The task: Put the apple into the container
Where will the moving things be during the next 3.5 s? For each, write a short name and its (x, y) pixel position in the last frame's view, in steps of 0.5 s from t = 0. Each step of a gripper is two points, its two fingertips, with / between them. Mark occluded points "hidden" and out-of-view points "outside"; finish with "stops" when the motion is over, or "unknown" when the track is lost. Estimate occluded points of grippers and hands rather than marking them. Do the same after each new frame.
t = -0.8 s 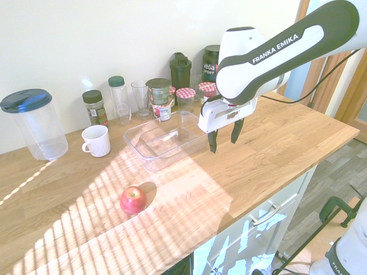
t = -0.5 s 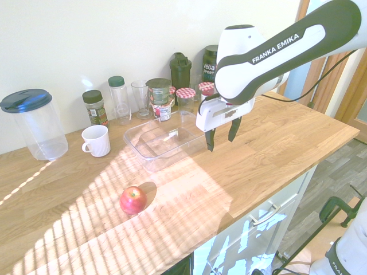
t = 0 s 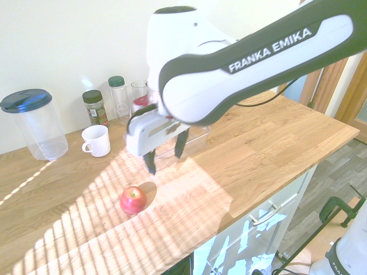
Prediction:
red apple: (133, 201) (133, 201) (133, 201) (132, 198) (118, 171) (159, 132) (173, 133) (178, 142)
robot gripper: (153, 174)/(178, 157) (121, 206)/(144, 182) (125, 217)/(146, 191) (125, 213)/(143, 187) (106, 186)/(127, 163) (149, 143)/(168, 129) (163, 141)/(182, 130) (169, 148)/(187, 137)

